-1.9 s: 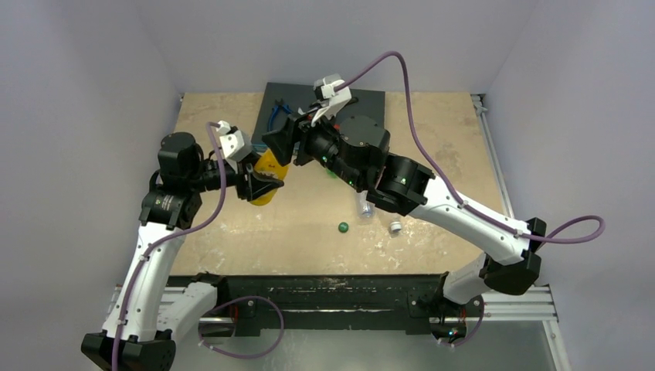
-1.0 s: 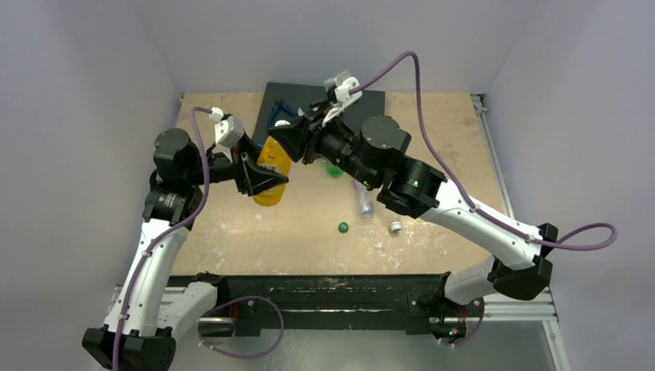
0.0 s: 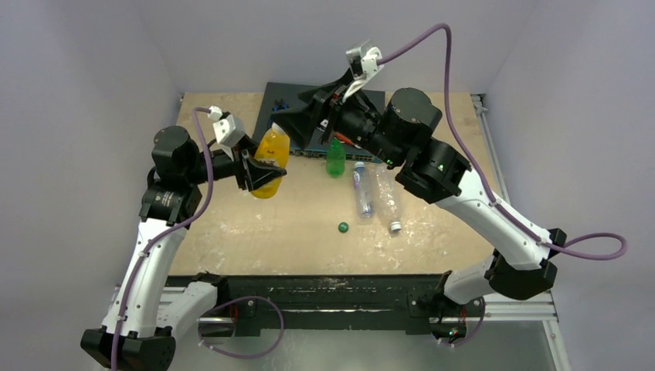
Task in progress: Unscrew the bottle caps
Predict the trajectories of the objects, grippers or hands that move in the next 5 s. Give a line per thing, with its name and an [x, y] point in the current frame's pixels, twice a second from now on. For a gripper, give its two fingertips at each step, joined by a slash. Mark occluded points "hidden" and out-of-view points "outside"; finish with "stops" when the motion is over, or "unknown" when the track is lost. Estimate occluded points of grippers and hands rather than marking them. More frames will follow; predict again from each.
orange juice bottle: [271, 161] [266, 153] [266, 153] [267, 165] [270, 178] [266, 165] [264, 157] [265, 156] [267, 160] [269, 167] [266, 169]
plain white cap: [277, 123] [276, 112] [275, 112] [277, 125] [283, 147] hidden hidden hidden hidden hidden [309, 239]
robot's left gripper: [281, 155]/[286, 169] [274, 146]/[282, 158] [274, 146]/[282, 159] [282, 160]/[286, 174] [287, 182]/[285, 197] [271, 159]/[278, 173] [267, 149]/[276, 162] [268, 147]/[277, 159] [275, 154]/[282, 167] [285, 180]/[285, 194] [275, 164]/[281, 179]
robot's right gripper: [272, 114]/[297, 95] [263, 120]/[285, 108] [266, 115]/[279, 108] [271, 127]/[279, 120] [280, 158]/[285, 142] [271, 111]/[293, 98] [263, 116]/[280, 108] [267, 114]/[275, 110] [268, 119]/[277, 114] [282, 141]/[286, 132] [266, 122]/[285, 105]

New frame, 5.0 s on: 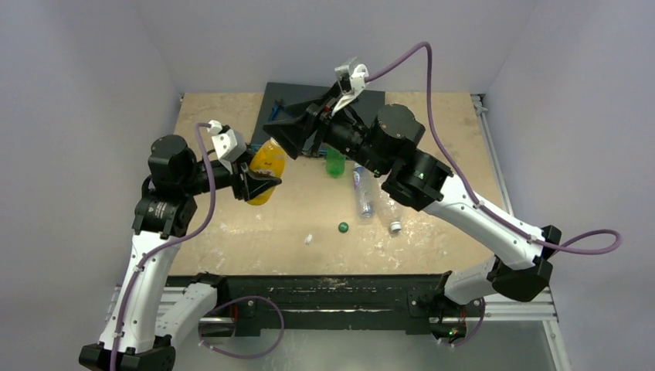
orange juice bottle: [266, 169] [267, 165] [268, 169] [279, 166] [302, 158] [303, 168] stops
plain white cap: [309, 239] [327, 259] [333, 268] [332, 282] stops
robot's left gripper: [275, 163]/[281, 178] [276, 158]/[283, 171] [278, 163]/[284, 177] [272, 156]/[287, 184] [253, 158]/[277, 177] [248, 153]/[274, 170] [247, 149]/[273, 166] [248, 149]/[274, 165] [247, 143]/[274, 160] stops
robot's right gripper: [266, 122]/[286, 106] [275, 153]/[293, 134] [260, 145]/[275, 132] [269, 138]/[279, 130] [289, 134]/[299, 127] [286, 148]/[295, 143] [287, 148]/[300, 141] [286, 147]/[306, 138] [296, 132]/[318, 124] [340, 185]/[361, 181] [347, 186]/[368, 183]

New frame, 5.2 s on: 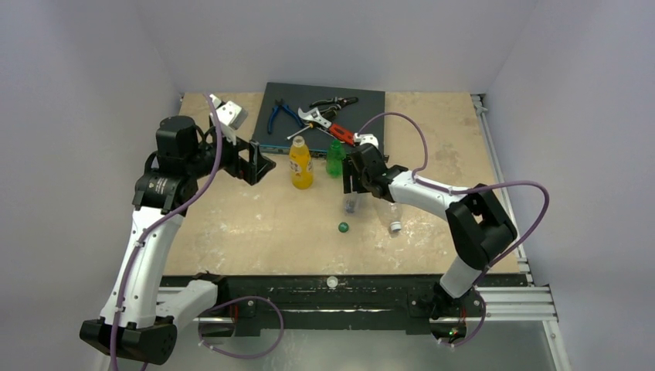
clear bluish water bottle: [354, 189] [355, 189] [357, 189] [362, 180] [346, 149] [298, 136] [275, 134] [273, 136] [272, 146] [273, 155] [264, 160]
white cap with red logo: hidden hidden hidden hidden [348, 115] [299, 98] [277, 94] [280, 98] [281, 108] [281, 117] [271, 124]
robot's left gripper: [249, 144]/[275, 163] [252, 143]/[276, 163] [254, 144]/[278, 164] [256, 144]/[279, 164] [270, 145]/[287, 165] [274, 153]/[287, 173] [274, 153]/[286, 172] [275, 158]/[282, 171] [274, 164]/[281, 180] [273, 147]/[285, 176] [279, 156]/[285, 175]
robot's right gripper: [347, 185]/[367, 183] [347, 187]/[367, 185] [348, 187]/[366, 187] [352, 178]/[369, 179] [347, 143]/[365, 143] [283, 135]/[301, 131] [264, 140]/[281, 136] [268, 130]/[291, 120] [253, 131]/[270, 120] [256, 141]/[270, 130] [241, 148]/[256, 135]

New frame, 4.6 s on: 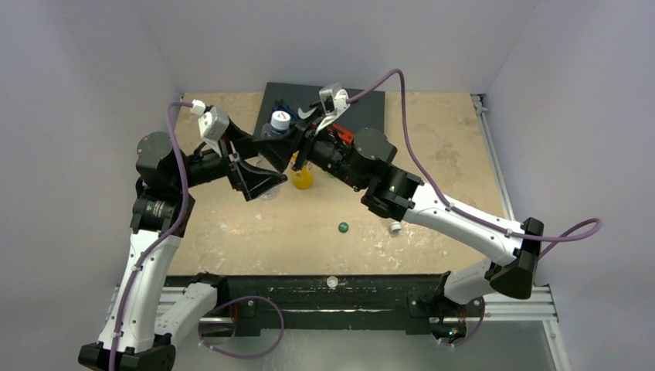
clear bluish water bottle: [273, 157] [261, 161] [258, 158] [256, 160] [256, 163] [262, 174] [262, 179] [254, 153] [246, 143] [246, 143] [249, 148]
white cap with red logo: [280, 120] [267, 125] hidden [265, 127] [265, 128] [274, 142] [274, 150] [266, 123] [257, 116] hidden hidden
robot's left gripper: [275, 147]/[286, 175] [280, 158]/[284, 173] [273, 156]/[281, 171] [270, 154]/[279, 170] [270, 156]/[278, 172] [282, 170]/[283, 188] [282, 178]/[280, 198] [266, 142]/[276, 159] [253, 136]/[266, 151] [252, 135]/[265, 150] [258, 137]/[270, 153]
robot's right gripper: [253, 142]/[268, 131] [241, 147]/[259, 133] [252, 125]/[276, 113] [249, 132]/[269, 123] [255, 130]/[265, 125] [265, 144]/[271, 134] [270, 159]/[274, 144] [271, 119]/[291, 100] [246, 113]/[268, 101] [242, 112]/[258, 104] [246, 112]/[256, 106]

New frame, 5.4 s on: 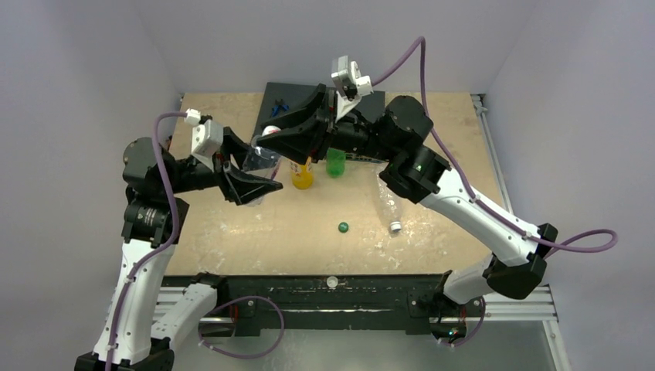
clear bluish water bottle: [261, 167] [256, 166] [249, 145] [245, 142] [248, 147] [256, 171] [247, 159] [240, 149] [239, 148] [244, 151] [253, 160]
white cap with red logo: [271, 132] [269, 138] hidden hidden [260, 116] [266, 141] hidden [251, 116] [250, 116] [253, 119] [279, 127]
robot's left gripper: [279, 161]/[281, 179] [277, 160]/[280, 179] [259, 136]/[271, 150] [251, 134]/[265, 148] [256, 138]/[268, 153] [276, 171]/[278, 190] [268, 159]/[275, 176] [252, 141]/[264, 155] [251, 139]/[263, 154] [251, 140]/[263, 154] [270, 159]/[277, 176]
robot's right gripper: [259, 138]/[262, 126] [257, 145]/[265, 112] [240, 100]/[269, 83] [240, 110]/[257, 103] [243, 117]/[253, 111] [252, 156]/[255, 143] [240, 132]/[261, 105] [235, 124]/[264, 109] [230, 125]/[251, 115] [237, 121]/[248, 116] [267, 112]/[274, 103]

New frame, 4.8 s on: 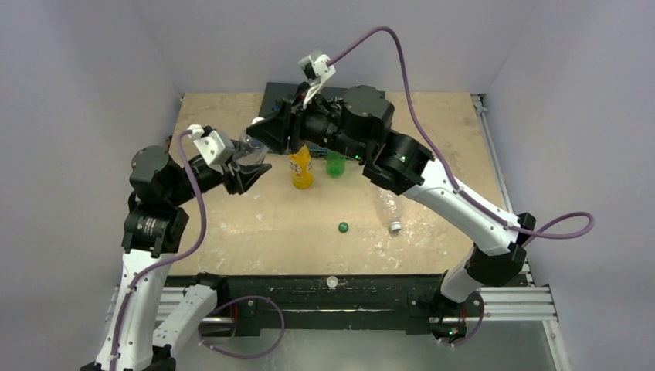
clear bluish water bottle: [249, 155] [257, 166] [260, 170] [260, 170] [260, 170] [261, 169] [260, 170] [259, 171] [261, 173] [272, 176] [298, 186]
white cap with red logo: [258, 123] [303, 131] hidden hidden hidden hidden [353, 237] stops
robot's left gripper: [260, 147]/[270, 163] [273, 166]/[279, 183] [272, 168]/[278, 185] [272, 168]/[278, 185] [272, 167]/[278, 185] [273, 167]/[279, 184] [273, 167]/[279, 185] [274, 170]/[279, 187] [274, 168]/[279, 185] [266, 157]/[282, 190] [261, 161]/[280, 188]
robot's right gripper: [249, 125]/[258, 119] [296, 113]/[303, 102] [339, 214]/[347, 209] [352, 230]/[360, 228] [349, 232]/[358, 230] [346, 234]/[361, 230] [307, 147]/[329, 132] [258, 152]/[276, 131] [258, 151]/[264, 144] [270, 155]/[277, 148] [298, 174]/[305, 168]

